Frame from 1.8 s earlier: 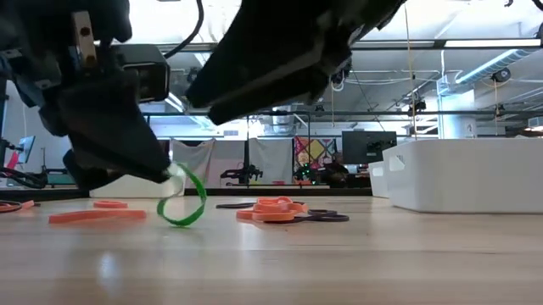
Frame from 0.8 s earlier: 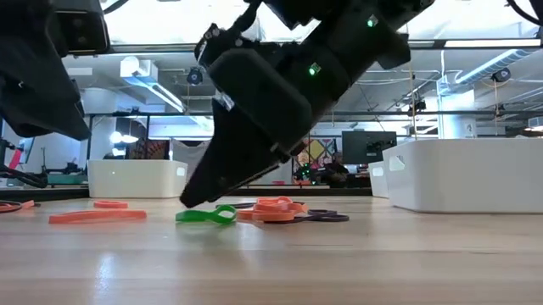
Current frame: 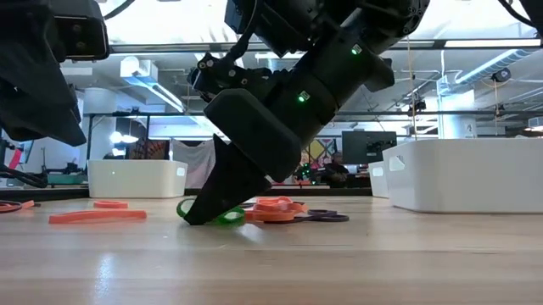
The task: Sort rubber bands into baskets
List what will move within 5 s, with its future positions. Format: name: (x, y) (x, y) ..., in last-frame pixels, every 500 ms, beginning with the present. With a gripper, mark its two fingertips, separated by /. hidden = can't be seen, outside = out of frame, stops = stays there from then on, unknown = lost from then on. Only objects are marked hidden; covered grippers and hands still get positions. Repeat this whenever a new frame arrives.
green rubber band: (211, 213) hidden hidden (477, 121) hidden hidden hidden hidden hidden hidden hidden
green rubber band: hidden hidden hidden hidden hidden hidden hidden hidden (7, 85) (128, 131) (235, 199)
robot's left gripper: (77, 139)/(66, 109) (30, 89)/(5, 40) outside outside outside outside outside outside outside (182, 89)/(182, 89) (227, 186)/(225, 183)
robot's right gripper: (207, 236)/(211, 233) (250, 100)/(250, 100) (406, 86)/(406, 86) (469, 145)/(469, 145) (469, 182)/(478, 183) (442, 117)/(463, 120) (387, 32)/(405, 46) (369, 30)/(386, 44) (359, 10)/(370, 27) (313, 49)/(312, 69) (280, 158)/(286, 162)

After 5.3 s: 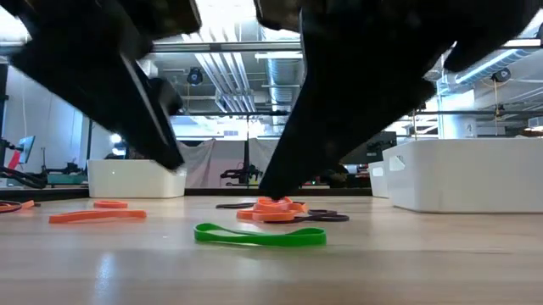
green rubber band: (260, 236) (258, 235) (261, 229) (381, 137) hidden hidden hidden hidden hidden hidden hidden
robot's left gripper: (174, 163)/(155, 151) (91, 74)/(66, 42) (76, 83)/(56, 54) (73, 92)/(53, 64) (76, 114)/(59, 87) (101, 130)/(92, 108) (103, 108)/(91, 83) (94, 106)/(81, 80) (95, 113)/(83, 89) (101, 102)/(90, 76) (120, 55)/(112, 28)
robot's right gripper: (272, 188)/(279, 185) (258, 269)/(266, 254) (256, 223)/(256, 223) (381, 78)/(381, 78) (459, 152)/(459, 152) (457, 148)/(469, 150) (343, 88)/(343, 97) (346, 198)/(339, 196) (338, 226)/(335, 220) (336, 195)/(336, 195) (372, 106)/(372, 106)

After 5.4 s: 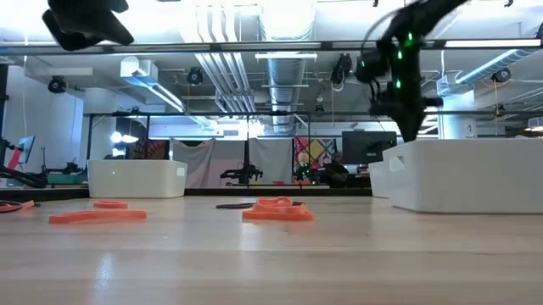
robot's left gripper: (131, 40)/(127, 14) (156, 47)/(156, 27) (148, 34)/(145, 12) (142, 22)/outside (146, 5)/outside outside outside outside outside (140, 3)/outside (162, 16)/outside
robot's right gripper: (409, 141)/(410, 141) (415, 182)/(417, 181) (396, 139)/(408, 138) (488, 61)/(504, 73) outside outside outside outside (503, 46)/(503, 46) (391, 44)/(391, 44) (412, 112)/(412, 112)

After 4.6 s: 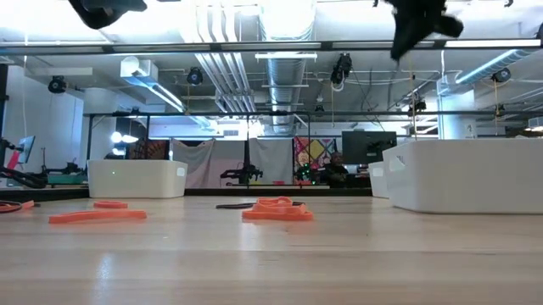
black rubber band: (380, 90) hidden (392, 144) hidden hidden hidden hidden hidden hidden hidden hidden
robot's left gripper: (145, 6)/outside (163, 17)/outside (162, 17)/outside (162, 23)/(163, 3) (157, 14)/outside outside (184, 45)/(186, 26) (217, 150)/(226, 147) (206, 147)/(214, 138) (149, 132)/(156, 110) (141, 145)/(149, 125)
robot's right gripper: (393, 57)/(393, 57) (411, 126)/(411, 126) (393, 127)/(393, 127) (404, 163)/(404, 163) (410, 175)/(420, 174) (408, 119)/(422, 120) (407, 24)/(417, 45) outside (339, 49)/(337, 61) (309, 182)/(297, 181) (298, 208)/(291, 205)

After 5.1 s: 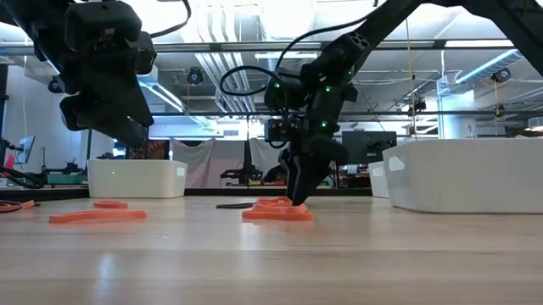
black rubber band: (258, 205) (257, 203) (311, 181) (365, 160) hidden hidden hidden hidden hidden hidden hidden
black rubber band: (7, 207) (7, 207) (7, 207) (7, 207) (7, 207) (7, 207) (7, 207) (7, 207) (7, 207) (9, 207) (21, 204)
robot's left gripper: (141, 145)/(149, 125) (147, 133)/(155, 111) (153, 100)/(159, 81) (146, 101)/(151, 84) (142, 95)/(146, 76) (139, 89)/(142, 68) (117, 98)/(119, 77) (43, 148)/(54, 140) (21, 189)/(44, 179) (13, 215)/(43, 209) (37, 219)/(42, 219)
robot's right gripper: (298, 212)/(292, 210) (295, 212)/(295, 212) (305, 148)/(305, 148) (384, 118)/(384, 118) (421, 137)/(421, 137) (422, 159)/(423, 159) (385, 125)/(394, 125) (349, 54)/(355, 62) (346, 41)/(352, 49) (342, 24)/(346, 32) (342, 25)/(347, 32)

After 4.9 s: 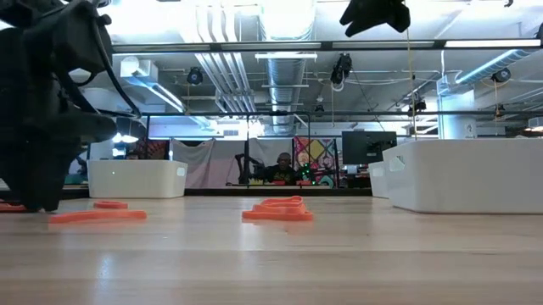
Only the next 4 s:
black rubber band: (17, 206) (38, 196) (145, 166) (253, 137) (252, 185) (253, 200) stops
orange rubber band: (14, 207) (19, 197) (76, 201) (132, 204) stops
robot's left gripper: (33, 220)/(45, 219) (80, 186)/(80, 186) (206, 95)/(206, 95) (266, 108)/(266, 108) (265, 159)/(265, 159) (231, 145)/(239, 139) (204, 97)/(210, 84) (184, 110)/(188, 95) (180, 106)/(185, 92)
robot's right gripper: (342, 25)/(347, 32) (343, 25)/(347, 32) (343, 25)/(346, 32) (346, 47)/(350, 54) (327, 91)/(330, 95) (284, 124)/(290, 129) (259, 175)/(267, 175) (254, 205)/(259, 202) (261, 210)/(263, 209)

